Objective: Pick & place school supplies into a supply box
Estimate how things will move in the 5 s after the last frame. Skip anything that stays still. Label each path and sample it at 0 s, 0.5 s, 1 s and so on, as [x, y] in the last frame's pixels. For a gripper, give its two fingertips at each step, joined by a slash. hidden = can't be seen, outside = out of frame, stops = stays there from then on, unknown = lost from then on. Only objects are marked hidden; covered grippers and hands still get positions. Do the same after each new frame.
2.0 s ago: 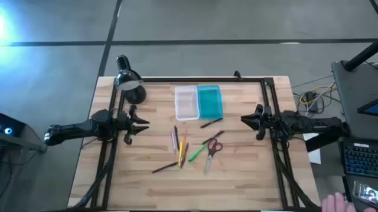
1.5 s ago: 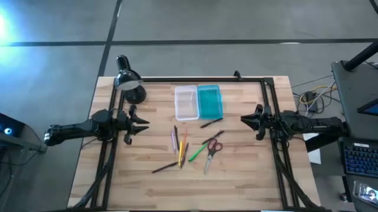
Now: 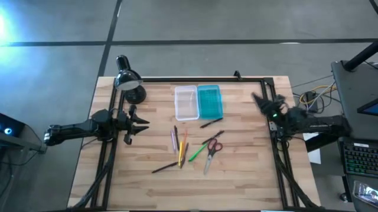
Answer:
black pen: [213, 137] [213, 137] [213, 137] [213, 137] [211, 134] [194, 113] [184, 104] [181, 106] [178, 108] stops
robot's right gripper: [251, 94]/[251, 94] [227, 123]/[231, 120] [222, 134]/[222, 128] [220, 136]/[218, 132] [219, 134]/[219, 134] [195, 112]/[195, 112] [182, 109]/[183, 109] [193, 113]/[195, 107] [222, 146]/[218, 140] [218, 149]/[214, 144] [215, 146]/[211, 141]

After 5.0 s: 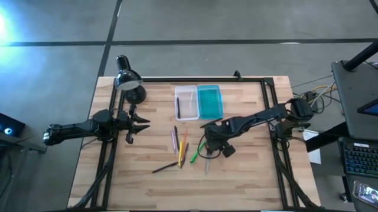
red-handled scissors: [210, 155] [210, 154] [210, 152] [218, 147] [202, 107] [194, 100] [191, 103] [189, 107] [188, 109] stops
robot's right gripper: [215, 146]/[211, 141] [214, 144]/[211, 140] [216, 146]/[214, 143] [225, 142]/[225, 141] [205, 113]/[205, 113] [190, 109]/[191, 109] [192, 115]/[193, 115] [193, 115]/[197, 115] [184, 108]/[188, 106] [184, 106]/[186, 105] [198, 114]/[198, 111]

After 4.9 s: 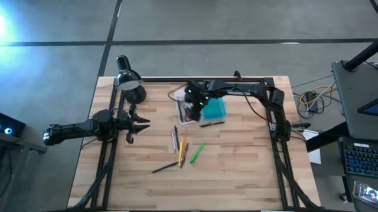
black pen: [212, 124] [212, 124] [212, 124] [212, 124] [213, 125] [214, 125] [207, 119] [194, 108] stops
robot's left gripper: [150, 122]/[150, 126] [150, 122]/[150, 126] [150, 122]/[150, 126] [150, 122]/[150, 126] [150, 122]/[150, 126] [150, 122]/[150, 126] [150, 122]/[150, 126] [150, 122]/[150, 126] [150, 122]/[150, 126] [146, 114]/[146, 116] [133, 94]/[131, 94]
robot's right gripper: [192, 112]/[193, 109] [218, 128]/[217, 121] [217, 131]/[217, 124] [216, 129]/[216, 122] [217, 128]/[217, 123] [218, 127]/[218, 127] [221, 131]/[221, 131] [195, 110]/[195, 110] [195, 109]/[197, 108] [193, 107]/[198, 104] [201, 110]/[205, 107]

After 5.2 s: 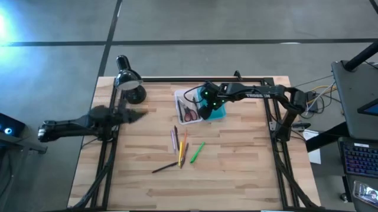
black pen: [165, 168] [165, 168] [165, 168] [165, 168] [168, 165] [171, 161] [178, 137] [189, 116] [196, 108] [198, 106] [194, 108]
robot's left gripper: [149, 113]/[149, 113] [154, 146]/[154, 148] [167, 171]/[168, 174] [168, 168]/[170, 171] [169, 168]/[169, 168] [173, 160]/[173, 160] [181, 133]/[182, 133] [191, 112]/[191, 112] [199, 104]/[199, 104] [200, 99]/[200, 99] [190, 104]/[193, 103]
robot's right gripper: [203, 112]/[207, 107] [209, 113]/[212, 107] [210, 112]/[213, 106] [212, 110]/[214, 104] [214, 109]/[216, 103] [224, 102]/[228, 98] [232, 107]/[236, 104] [235, 108]/[240, 105] [236, 104]/[240, 102] stops

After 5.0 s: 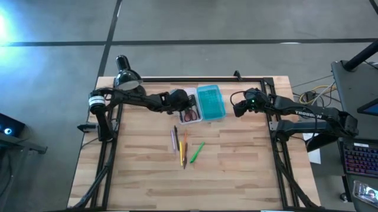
light purple pen: [174, 141] [174, 141] [174, 141] [173, 141] [173, 141] [175, 132] [178, 121] [181, 110] [185, 107] [189, 107] [191, 107]
robot's left gripper: [190, 104]/[193, 103] [177, 121]/[181, 121] [171, 138]/[176, 137] [173, 139]/[177, 139] [171, 138]/[172, 138] [179, 119]/[179, 119] [187, 102]/[188, 102] [189, 109]/[193, 111] [177, 133]/[179, 136] [171, 129]/[174, 131] [169, 128]/[172, 130]
robot's right gripper: [236, 104]/[241, 102] [236, 104]/[241, 102] [236, 105]/[241, 103] [236, 105]/[241, 103] [236, 105]/[241, 103] [236, 104]/[241, 101] [235, 103]/[240, 100] [231, 116]/[232, 111] [221, 137]/[220, 131] [209, 146]/[206, 141] [204, 147]/[200, 142]

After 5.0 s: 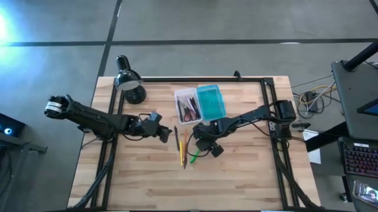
green pen: [197, 153] [198, 151] [195, 112] [191, 107] stops
black pen: [177, 138] [177, 138] [177, 138] [177, 138] [177, 138] [174, 138] [172, 138] [188, 138] [214, 146] stops
robot's left gripper: [169, 128]/[172, 130] [169, 127]/[172, 129] [167, 128]/[170, 130] [170, 133]/[173, 134] [177, 137]/[181, 137] [177, 136]/[181, 137] [176, 136]/[176, 136] [177, 110]/[177, 110] [183, 116]/[184, 116] [173, 125]/[174, 125] [166, 128]/[168, 129]
robot's right gripper: [204, 147]/[200, 142] [207, 146]/[207, 145] [201, 121]/[201, 121] [192, 112]/[194, 111] [205, 108]/[211, 103] [210, 111]/[217, 107] [222, 108]/[228, 103] [230, 101]/[236, 98] [234, 120]/[235, 114] [225, 141]/[222, 133] [218, 148]/[215, 140]

